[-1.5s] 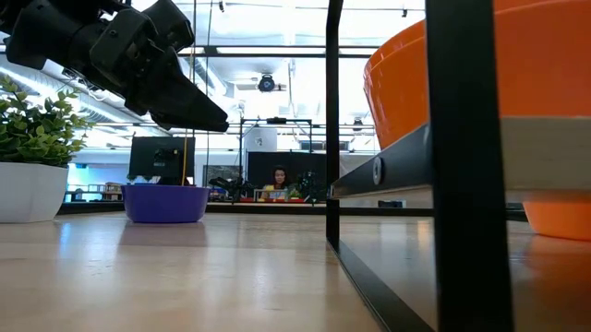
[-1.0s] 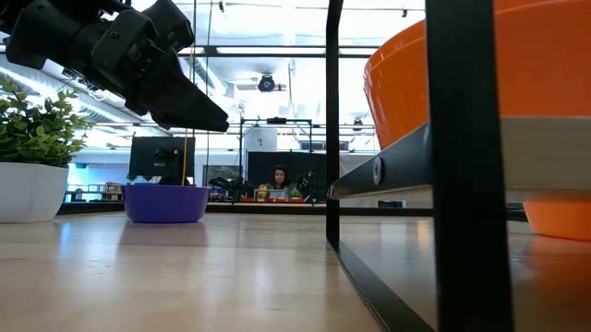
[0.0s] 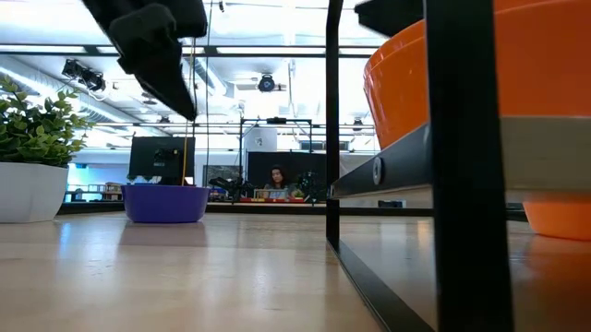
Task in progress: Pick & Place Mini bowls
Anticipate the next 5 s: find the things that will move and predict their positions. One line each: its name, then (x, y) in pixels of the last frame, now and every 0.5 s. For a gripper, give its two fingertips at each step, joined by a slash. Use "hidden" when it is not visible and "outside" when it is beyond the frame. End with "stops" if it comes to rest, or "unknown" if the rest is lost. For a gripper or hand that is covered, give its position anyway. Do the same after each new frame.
purple mini bowl: (165, 203) (165, 203) (165, 203) (175, 201) (227, 159) (286, 97) (296, 91) (303, 87) (317, 83) (398, 60) hidden
robot's left gripper: (195, 119)/(195, 116) (172, 150)/(162, 147) (170, 187)/(159, 188) (169, 197)/(164, 199) (212, 154)/(212, 154) (270, 78)/(270, 77) (279, 75)/(278, 75) (283, 72)/(283, 71) (295, 69)/(292, 68) (284, 32)/(280, 25) (275, 38)/(272, 32)
robot's right gripper: (353, 14)/(358, 24) (363, 45)/(366, 54) (368, 48)/(369, 58) (368, 52)/(369, 62) (363, 43)/(361, 55) (343, 22)/(330, 31) (325, 60)/(307, 64) (325, 57)/(314, 61) (325, 69)/(324, 69) (388, 62)/(388, 62) outside

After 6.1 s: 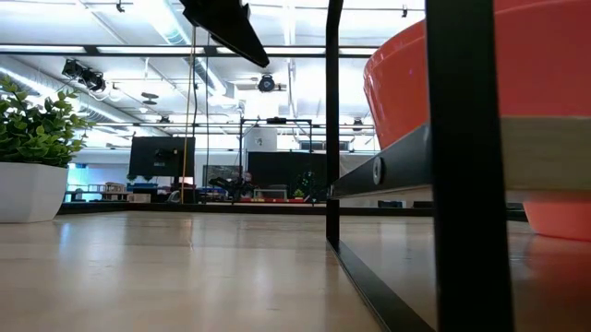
robot's left gripper: (266, 64)/(264, 60) (265, 60)/(262, 55) (265, 60)/(262, 55) (264, 59)/(261, 54) (248, 56)/(238, 51) (243, 149)/(241, 147) (231, 159)/(229, 155) (232, 154)/(229, 149) (232, 154)/(229, 149) (232, 154)/(231, 148) (242, 139)/(243, 131)
robot's right gripper: outside outside outside outside outside (448, 124)/(448, 125) (487, 152)/(502, 158) (519, 214)/(533, 218) (482, 171)/(483, 172) outside outside

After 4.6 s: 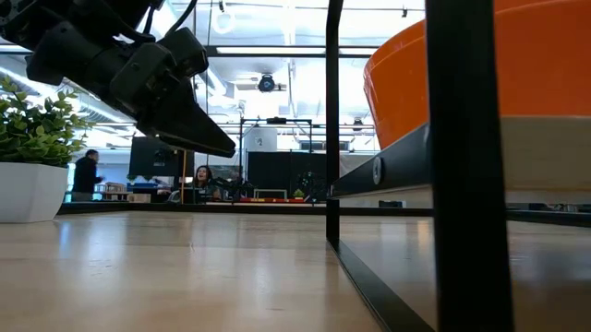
orange mini bowl: hidden hidden (492, 19) (504, 42) (509, 56) (513, 66) (513, 69) (513, 72) stops
robot's left gripper: (233, 153)/(233, 148) (243, 136)/(244, 128) (245, 134)/(246, 125) (245, 134)/(246, 126) (245, 134)/(246, 126) (245, 134)/(246, 126) (244, 134)/(245, 125) (244, 134)/(243, 124) (244, 135)/(244, 125) (245, 134)/(246, 124) (223, 66)/(222, 52)
robot's right gripper: outside outside outside outside outside outside/(550, 21) outside outside (485, 6)/(484, 6) (476, 48)/(476, 48) (467, 104)/(466, 104)

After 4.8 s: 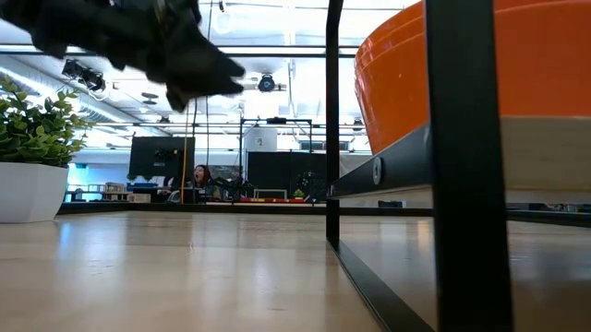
robot's left gripper: (244, 94)/(245, 79) (180, 58)/(178, 45) (151, 65)/(141, 51) (151, 68)/(137, 55) (151, 86)/(138, 75) (146, 83)/(146, 83) (150, 73)/(149, 72) stops
robot's right gripper: (466, 94)/(465, 94) (467, 103)/(465, 104) (467, 103)/(466, 104) (467, 103)/(466, 104) (467, 103)/(466, 104) (467, 103)/(466, 104) (467, 103)/(466, 104) (475, 81)/(473, 82) (490, 70)/(487, 71) (474, 79)/(472, 80) (469, 80)/(468, 81)

